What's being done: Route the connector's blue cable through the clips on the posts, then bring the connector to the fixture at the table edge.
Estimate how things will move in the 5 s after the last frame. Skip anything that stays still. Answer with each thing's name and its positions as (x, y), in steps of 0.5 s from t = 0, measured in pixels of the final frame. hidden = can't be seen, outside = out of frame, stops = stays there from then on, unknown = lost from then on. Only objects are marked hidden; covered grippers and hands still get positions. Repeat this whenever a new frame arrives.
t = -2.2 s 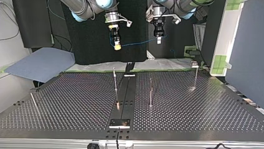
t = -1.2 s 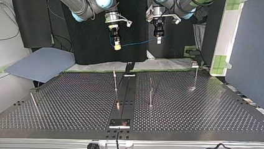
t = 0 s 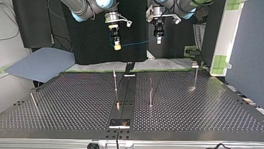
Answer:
blue cable with connector: (137, 44) (137, 44) (137, 44) (137, 44) (137, 44) (137, 43) (140, 40) (141, 39) (141, 44) (141, 52) (143, 60)
robot's left gripper: (159, 43) (159, 43) (159, 43) (159, 43) (159, 43) (159, 43) (160, 40) (159, 41) (162, 47) (164, 57) (171, 66)
robot's right gripper: (118, 47) (118, 47) (118, 47) (118, 47) (118, 47) (118, 47) (123, 43) (123, 41) (124, 46) (121, 55) (115, 63)

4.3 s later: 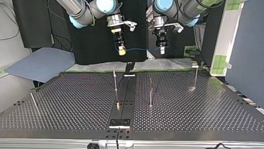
blue cable with connector: (141, 49) (142, 57) (143, 65) (142, 69) (141, 73) (140, 76) (139, 77) (138, 78) (137, 78) (136, 79) (134, 85)
robot's left gripper: (162, 53) (168, 62) (175, 71) (174, 75) (173, 81) (173, 85) (173, 87) (172, 93) (171, 96) (168, 101) (171, 103)
robot's right gripper: (123, 52) (117, 61) (113, 66) (112, 71) (109, 74) (105, 76) (105, 78) (103, 79) (99, 81) (98, 84) (93, 90)

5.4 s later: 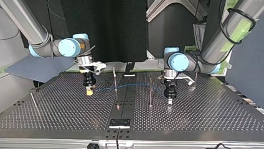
robot's left gripper: (170, 103) (170, 103) (170, 103) (171, 103) (173, 101) (168, 97) (168, 91) (166, 87) (163, 79) (155, 78) (158, 75)

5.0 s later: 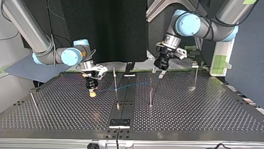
robot's left gripper: (158, 75) (150, 73) (144, 63) (142, 70) (142, 77) (141, 82) (142, 82) (143, 86) (143, 87) (145, 89) (140, 88)

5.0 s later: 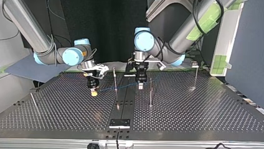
blue cable with connector: (135, 84) (134, 80) (133, 77) (134, 73) (134, 70) (134, 67) (133, 66) (133, 65) (131, 65) (130, 66) (129, 67)
robot's left gripper: (140, 88) (135, 85) (135, 80) (135, 76) (136, 74) (134, 70) (133, 70) (132, 68) (132, 69) (129, 69) (128, 70)
robot's right gripper: (96, 92) (96, 91) (96, 84) (97, 76) (99, 71) (98, 67) (96, 66) (95, 64) (91, 68) stops

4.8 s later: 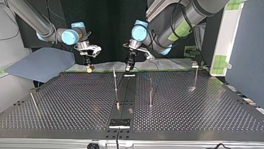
blue cable with connector: (130, 67) (129, 67) (129, 66) (129, 68) (129, 69) (128, 71) (128, 73) (128, 75) (129, 77) (128, 78) (128, 79)
robot's left gripper: (128, 70) (128, 70) (127, 68) (127, 71) (128, 72) (128, 73) (128, 76) (129, 79) (130, 81) (130, 83) (131, 87)
robot's right gripper: (91, 69) (90, 69) (88, 69) (88, 70) (87, 70) (87, 70) (85, 71) (84, 73) (84, 74) (85, 74) (84, 78)

